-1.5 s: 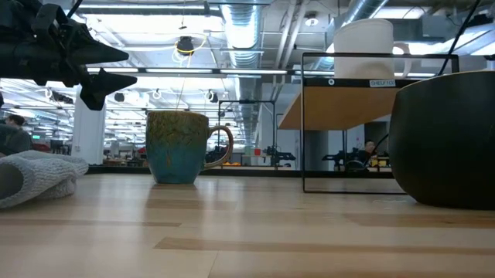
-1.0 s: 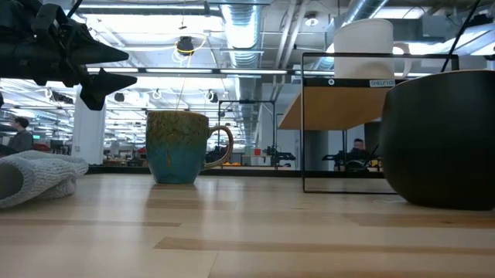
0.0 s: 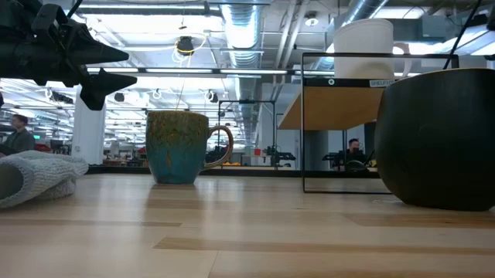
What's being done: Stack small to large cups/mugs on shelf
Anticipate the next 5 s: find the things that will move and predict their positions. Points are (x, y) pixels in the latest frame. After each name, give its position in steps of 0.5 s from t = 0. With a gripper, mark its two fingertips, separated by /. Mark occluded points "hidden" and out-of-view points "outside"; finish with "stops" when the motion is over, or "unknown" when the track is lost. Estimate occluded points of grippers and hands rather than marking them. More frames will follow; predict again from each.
black mug: (449, 140) (454, 123) (459, 107) (456, 19) hidden hidden hidden (333, 6) (330, 15) (331, 33) (335, 53)
robot's left gripper: (135, 81)/(126, 59) (135, 81)/(126, 59) (135, 81)/(126, 59) (135, 81)/(126, 59) (135, 80)/(126, 59) (135, 81)/(126, 59) (136, 99)/(129, 80) (136, 94)/(127, 74) (135, 94)/(124, 73) (134, 92)/(121, 70) (133, 92)/(121, 69)
robot's right gripper: outside outside outside outside outside outside outside outside (354, 10)/(355, 12) (345, 37)/(345, 39) (359, 59)/(359, 62)

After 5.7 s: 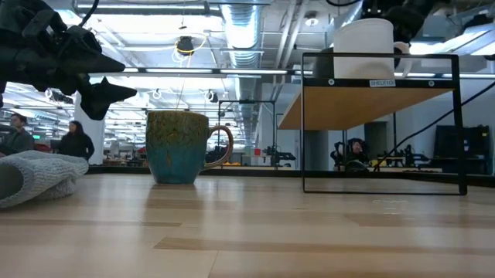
robot's left gripper: (134, 93)/(122, 70) (134, 92)/(121, 71) (134, 92)/(122, 70) (135, 91)/(123, 71) (135, 92)/(124, 71) (135, 92)/(124, 71) (135, 92)/(124, 71) (135, 93)/(123, 72) (135, 93)/(123, 72) (136, 94)/(126, 74) (139, 96)/(137, 79)
robot's right gripper: (369, 78)/(368, 81) (370, 76)/(368, 79) (364, 84)/(362, 87) (370, 86)/(367, 91) (378, 88)/(373, 93) (374, 85)/(369, 90) (382, 87)/(377, 91) (381, 71)/(378, 74) (357, 14)/(357, 19) outside outside

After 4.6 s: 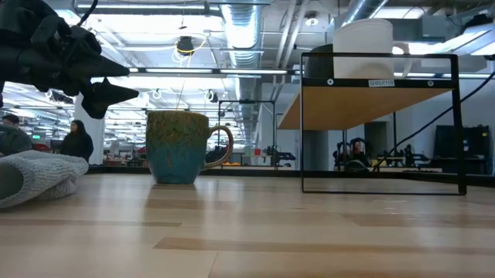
robot's left gripper: (136, 94)/(127, 74) (140, 94)/(138, 77) (140, 89)/(137, 71) (140, 86)/(133, 67) (138, 90)/(133, 70) (138, 91)/(133, 71) (138, 92)/(132, 72) (136, 99)/(131, 80) stops
robot's right gripper: outside outside outside outside outside (476, 1)/(467, 9) (432, 31)/(430, 34) (418, 42)/(417, 43) (414, 61)/(414, 62) (410, 68)/(410, 68) (414, 66)/(415, 66)

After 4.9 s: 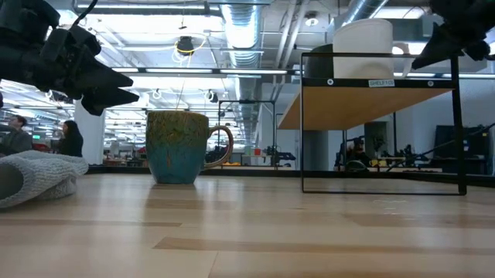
robot's left gripper: (137, 97)/(131, 83) (138, 96)/(130, 83) (140, 86)/(133, 74) (140, 86)/(132, 74) (139, 86)/(130, 72) (139, 86)/(130, 72) (138, 90)/(129, 76) (139, 91)/(132, 79) (141, 88)/(139, 78) (142, 84)/(141, 69) (148, 91)/(148, 78)
robot's right gripper: (413, 67)/(414, 67) (396, 39)/(396, 40) (401, 53)/(401, 53) (400, 57)/(400, 57) (404, 70)/(404, 70) (398, 85)/(398, 85) (407, 97)/(407, 98) (407, 103)/(407, 103) (405, 105)/(406, 105) stops

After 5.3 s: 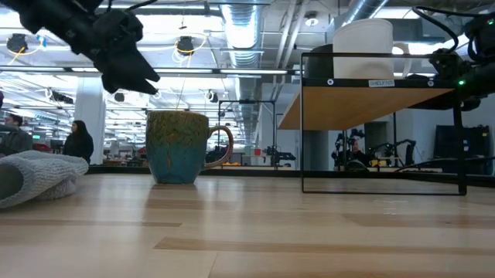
teal and brown glazed mug: (182, 147) (182, 147) (181, 146) (178, 146) (182, 145) (187, 144) (188, 144) (192, 138) (211, 107) (224, 73) (243, 74)
robot's left gripper: (156, 91)/(158, 80) (162, 121)/(166, 114) (164, 138)/(169, 133) (159, 143)/(166, 138) (172, 138)/(176, 135) (180, 134)/(180, 134) (181, 135)/(182, 134) (182, 134)/(183, 134) (204, 96)/(205, 96) (211, 66)/(211, 65) (235, 67)/(235, 67)

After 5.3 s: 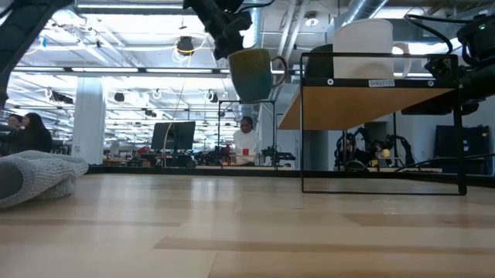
teal and brown glazed mug: (254, 74) (271, 68) (279, 62) (282, 69) (284, 74) (285, 81) (287, 87) (288, 89) (288, 87) stops
robot's left gripper: (248, 67)/(248, 67) (264, 61)/(265, 61) (272, 56)/(273, 55) (276, 61)/(276, 61) (277, 67)/(277, 67) (280, 80)/(281, 79) (279, 80)/(280, 80) (282, 78)/(283, 77) (283, 77)/(284, 76) (281, 79)/(282, 78) (280, 80)/(281, 79)

